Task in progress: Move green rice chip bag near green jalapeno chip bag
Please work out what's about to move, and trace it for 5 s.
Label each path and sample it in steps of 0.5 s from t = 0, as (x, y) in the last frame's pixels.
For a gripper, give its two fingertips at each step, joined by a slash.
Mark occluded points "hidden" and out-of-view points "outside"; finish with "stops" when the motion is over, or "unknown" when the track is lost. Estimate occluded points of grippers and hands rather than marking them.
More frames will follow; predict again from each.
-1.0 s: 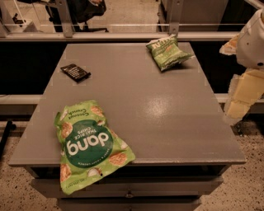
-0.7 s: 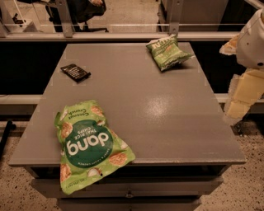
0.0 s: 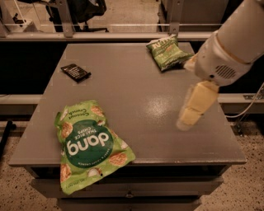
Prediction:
green Dang rice chip bag: (90, 145) (90, 145) (90, 145) (90, 145) (90, 145) (90, 144) (90, 143) (98, 136) (120, 118) (124, 114) (145, 95)
robot gripper with yellow fingers: (181, 127)/(186, 66) (146, 135)/(160, 82) (115, 140)/(138, 93) (92, 149)/(121, 99) (81, 153)/(113, 102) (82, 145)/(104, 110) (84, 137)/(96, 118) (91, 125)/(97, 118) (111, 105)/(116, 98) (116, 101)/(121, 94) (138, 84)/(142, 78)

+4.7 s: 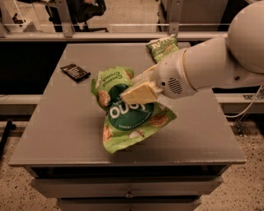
green Dang rice chip bag: (129, 109) (153, 87) (171, 75) (187, 68) (192, 67) (193, 68) (190, 67) (186, 67) stops
green jalapeno chip bag: (168, 53) (168, 53) (168, 53) (168, 53) (168, 52) (167, 52) (165, 51) (163, 50) (162, 49) stops
robot gripper with yellow fingers: (120, 97)/(125, 90) (146, 78)/(151, 71) (166, 68)/(170, 62) (183, 61)/(186, 57) (190, 61)/(192, 57) (192, 62)/(195, 58) (191, 63)/(193, 59) (187, 64)/(190, 60) (185, 65)/(188, 59) (181, 65)/(187, 55) (175, 66)/(186, 44)

